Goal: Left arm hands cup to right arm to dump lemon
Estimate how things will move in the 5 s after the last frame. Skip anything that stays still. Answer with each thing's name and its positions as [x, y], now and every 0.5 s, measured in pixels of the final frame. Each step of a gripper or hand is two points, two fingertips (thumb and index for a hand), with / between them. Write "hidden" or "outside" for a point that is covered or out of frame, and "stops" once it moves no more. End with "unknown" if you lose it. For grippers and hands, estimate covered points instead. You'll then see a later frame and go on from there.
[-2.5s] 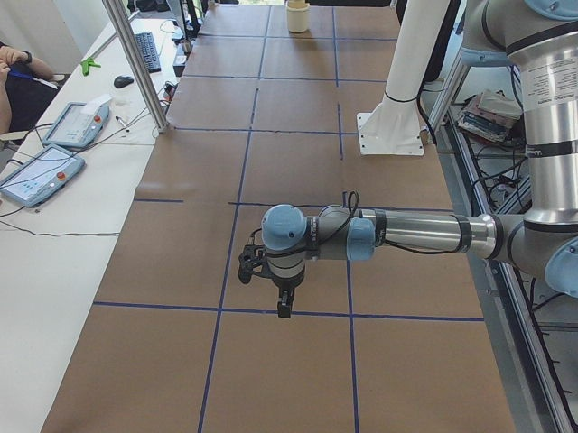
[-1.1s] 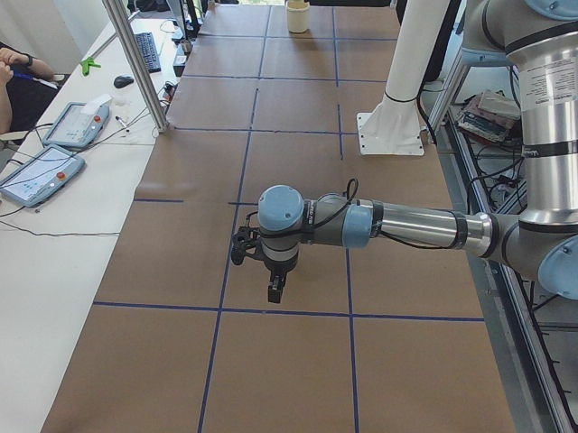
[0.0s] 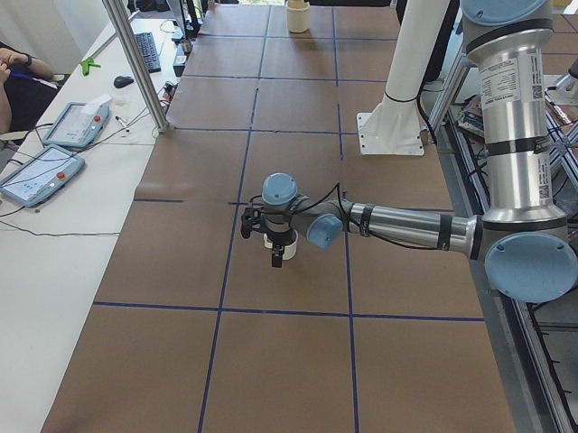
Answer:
white cup with handle: [284, 245] [284, 245] [284, 245] [283, 241] [279, 228] [268, 197] [258, 167] [253, 145] [255, 131] [259, 118] [270, 106]
robot's left gripper: [278, 264]/[281, 239] [277, 260]/[281, 236] [279, 255]/[281, 239] [280, 245]/[281, 244] [278, 234]/[278, 233] [261, 202]/[261, 201] [254, 165]/[254, 164] [255, 141]/[254, 141] [255, 130]/[255, 130] [264, 115]/[264, 115] [275, 102]/[275, 101]
robot's right gripper: [307, 3]/outside [306, 3]/outside [306, 3]/outside [306, 3]/outside [305, 2]/outside [296, 5]/outside [283, 27]/[272, 22] [278, 55]/[263, 51] [283, 82]/[267, 76] [290, 95]/[274, 87] [291, 98]/[277, 90]

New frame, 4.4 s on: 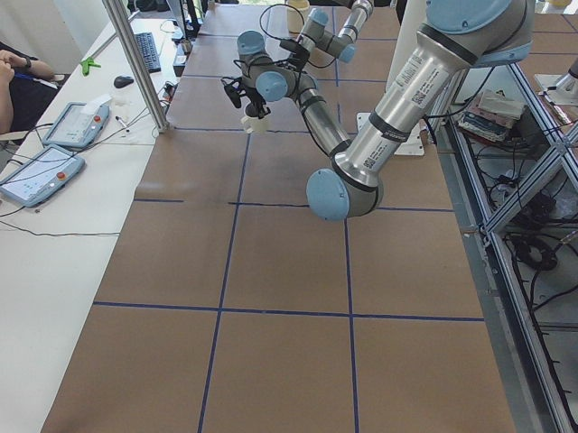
white cup with handle: [256, 121] [268, 109] [276, 100] [279, 98] [281, 96] [284, 95] [284, 94] [284, 94] [283, 94] [278, 78] [272, 57]
human hand on the right: [9, 64]/[3, 60] [9, 64]/[3, 60] [9, 64]/[3, 59] [9, 63]/[2, 59] [8, 63]/[2, 59] [8, 63]/[2, 59] [8, 64]/[1, 61] [7, 66]/[1, 62] [23, 38]/[17, 38] [23, 40]/[17, 39] [18, 51]/[12, 48]
robot's left gripper: [261, 119]/[261, 118] [273, 104]/[273, 104] [282, 96]/[281, 96] [286, 94]/[286, 93] [289, 94]/[289, 94] [290, 92]/[289, 91] [290, 91]/[289, 91] [292, 92]/[288, 88] [291, 97]/[280, 81] [285, 138]/[280, 119] [268, 171]/[272, 154]
robot's right gripper: [289, 94]/[273, 86] [291, 98]/[277, 89] [292, 99]/[278, 90] [293, 100]/[279, 91] [293, 100]/[279, 91] [293, 100]/[279, 91] [293, 100]/[278, 91] [292, 99]/[279, 91] [291, 100]/[279, 92] [283, 94]/[272, 86] [271, 75]/[264, 67]

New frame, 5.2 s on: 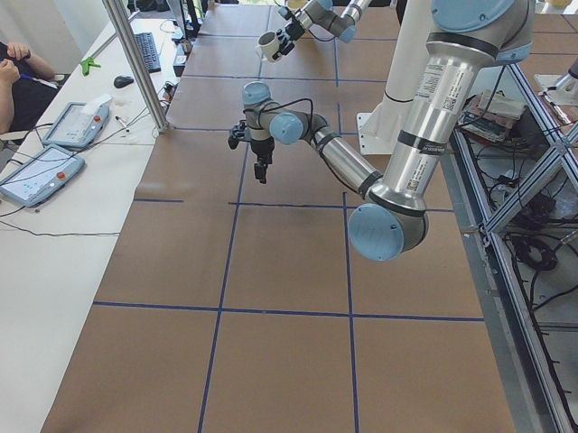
white cup with handle: [269, 47] [281, 31] [292, 14] [297, 6] [299, 2] hidden hidden hidden hidden hidden hidden
robot's right gripper: [273, 58]/[267, 50] [284, 31]/[279, 24] [297, 24]/[291, 19] [303, 14]/[298, 14] [302, 2]/[300, 10] outside/[301, 3] outside outside stops

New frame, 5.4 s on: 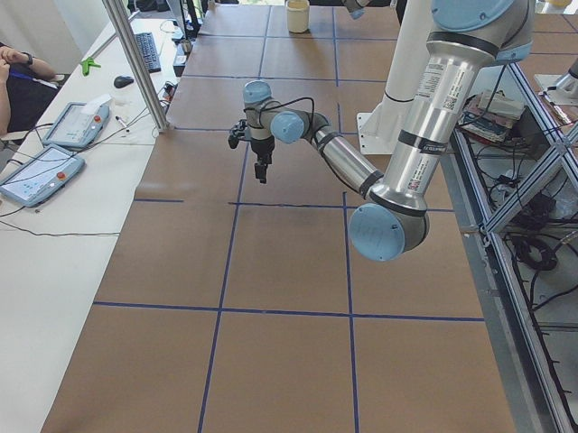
white cup with handle: hidden hidden hidden hidden [262, 6] [256, 38] [250, 70] [257, 83] [263, 96] [265, 100] [266, 101]
robot's left gripper: [264, 183]/[269, 165] [264, 183]/[269, 165] [264, 183]/[269, 166] [265, 181]/[270, 163] [264, 174]/[270, 156] [267, 161]/[272, 143] [270, 151]/[272, 133] [271, 125]/[266, 107] [266, 116]/[260, 98] [272, 113]/[266, 95] [277, 113]/[273, 98]
robot's right gripper: outside outside outside outside [266, 13]/[258, 8] [251, 44]/[243, 37] [254, 82]/[248, 72] [266, 103]/[260, 90] [270, 111]/[264, 97] stops

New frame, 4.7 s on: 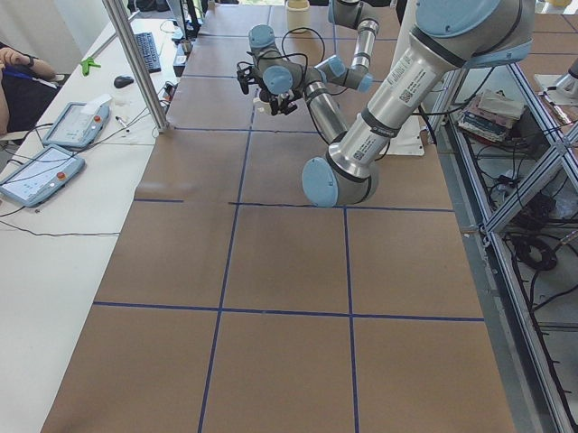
white cup with handle: [266, 101] [266, 102] [267, 103] [268, 104] [268, 104] [268, 105] [267, 109] [265, 114] [260, 128] [252, 149] [244, 169]
robot's left gripper: [274, 113]/[269, 96] [276, 111]/[274, 102] [276, 111]/[274, 103] [275, 110]/[275, 107] [275, 110]/[275, 110] [275, 111]/[274, 110] [274, 110]/[274, 109] [272, 114]/[272, 113] [249, 127]/[249, 126] [225, 161]/[225, 160] [231, 176]/[231, 175]

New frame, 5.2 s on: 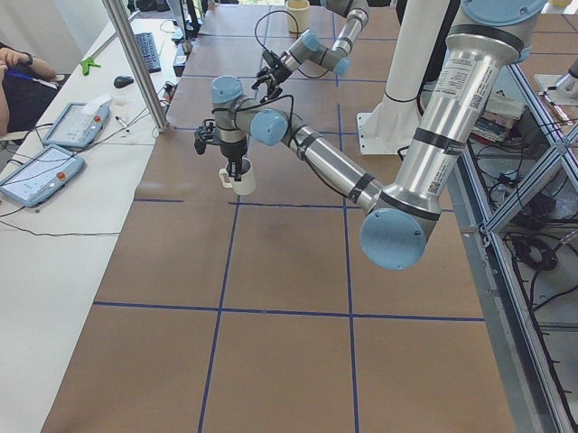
white cup with handle: [240, 179] [251, 191] [257, 205] [263, 219] [267, 231] [270, 236] [273, 242] hidden hidden hidden hidden
robot's left gripper: [239, 181]/[239, 180] [249, 192]/[249, 192] [260, 205]/[260, 204] [268, 220]/[268, 219] [264, 238]/[264, 237] [270, 242]/[270, 241] [271, 246]/[272, 236] [269, 262]/[276, 237] [279, 296]/[288, 266] [287, 304]/[294, 272] [285, 306]/[292, 274]
robot's right gripper: [260, 102]/[253, 88] [250, 74]/[245, 63] [251, 43]/[247, 35] [264, 19]/[258, 11] [275, 10]/[271, 3] [277, 10]/[273, 3] [278, 10]/[274, 3] [285, 4]/outside [294, 2]/outside stops

